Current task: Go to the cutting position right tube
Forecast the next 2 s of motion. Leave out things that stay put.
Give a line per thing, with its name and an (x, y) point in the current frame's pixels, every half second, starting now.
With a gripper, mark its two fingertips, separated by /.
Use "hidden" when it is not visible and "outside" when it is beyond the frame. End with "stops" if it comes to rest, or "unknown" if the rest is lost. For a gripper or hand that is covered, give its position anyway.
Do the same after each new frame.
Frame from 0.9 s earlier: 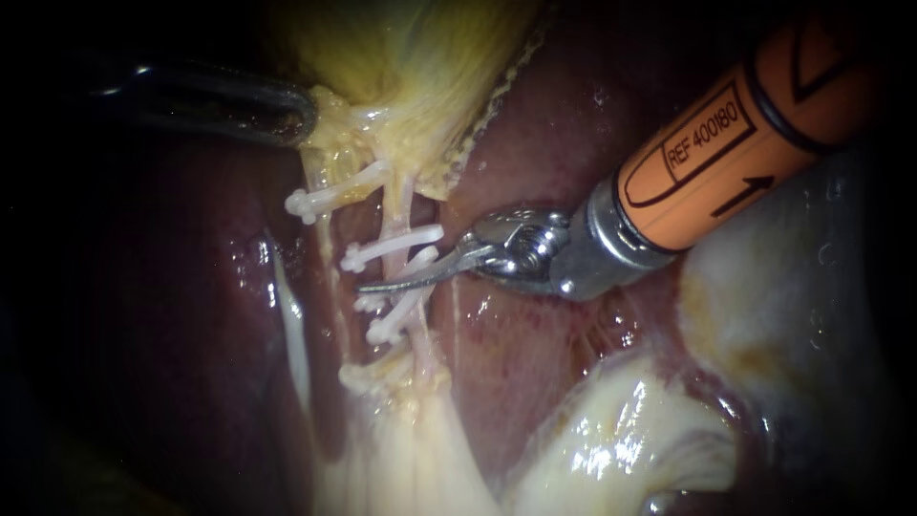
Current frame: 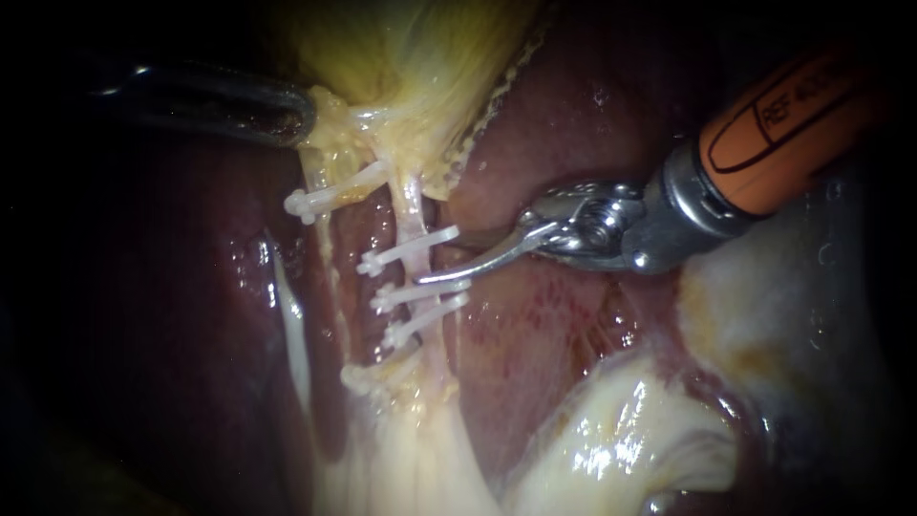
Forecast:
pale tube with three white clips: (418, 275) (409, 278) (399, 282) (390, 282) (383, 281)
right gripper: (420, 281)/(418, 242) (383, 302)/(374, 258) (346, 324)/(330, 274) (310, 320)/(294, 264) (289, 315)/(274, 253)

